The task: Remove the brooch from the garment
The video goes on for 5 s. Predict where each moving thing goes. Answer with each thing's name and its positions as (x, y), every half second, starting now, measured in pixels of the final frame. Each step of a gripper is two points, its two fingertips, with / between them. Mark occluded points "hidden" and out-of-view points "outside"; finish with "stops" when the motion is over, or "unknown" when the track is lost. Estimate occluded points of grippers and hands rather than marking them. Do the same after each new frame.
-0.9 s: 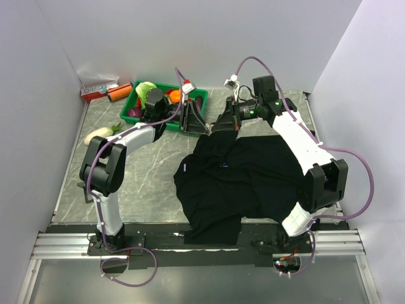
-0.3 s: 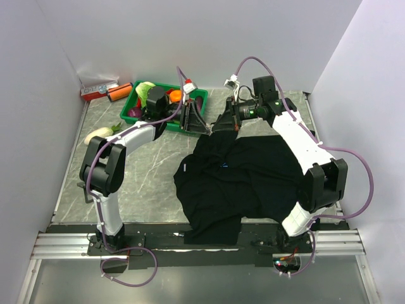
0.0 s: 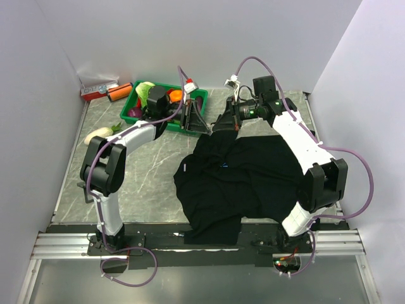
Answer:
robot's left gripper: (211, 132)/(210, 132) (212, 132)/(211, 132) (212, 131)/(212, 131) (212, 132)/(212, 132) (212, 133)/(213, 133) (208, 133)/(210, 141) (184, 127)/(188, 140) (191, 122)/(193, 130) (198, 125)/(198, 132) (201, 127)/(201, 130) (203, 129)/(203, 130)

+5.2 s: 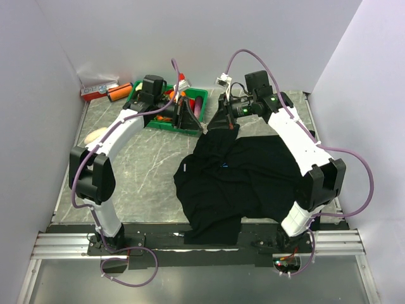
small silver brooch: (204, 128) (199, 129) hidden hidden hidden hidden hidden hidden (96, 190) stops
robot's left gripper: (203, 130)/(203, 130) (199, 131)/(199, 131) (133, 145)/(133, 145) (84, 181)/(84, 181) (79, 198)/(79, 198) (84, 199)/(84, 199) (87, 196)/(87, 196) (88, 191)/(88, 191) (93, 189)/(96, 192) (97, 185)/(106, 189) (112, 135)/(133, 144)
robot's right gripper: (207, 127)/(207, 127) (231, 124)/(241, 117) (246, 150)/(258, 144) (242, 146)/(255, 142) (237, 145)/(251, 138) (232, 148)/(245, 138) (225, 152)/(237, 141) (224, 154)/(236, 142) (224, 154)/(235, 142) (224, 155)/(235, 143) (227, 130)/(243, 119)

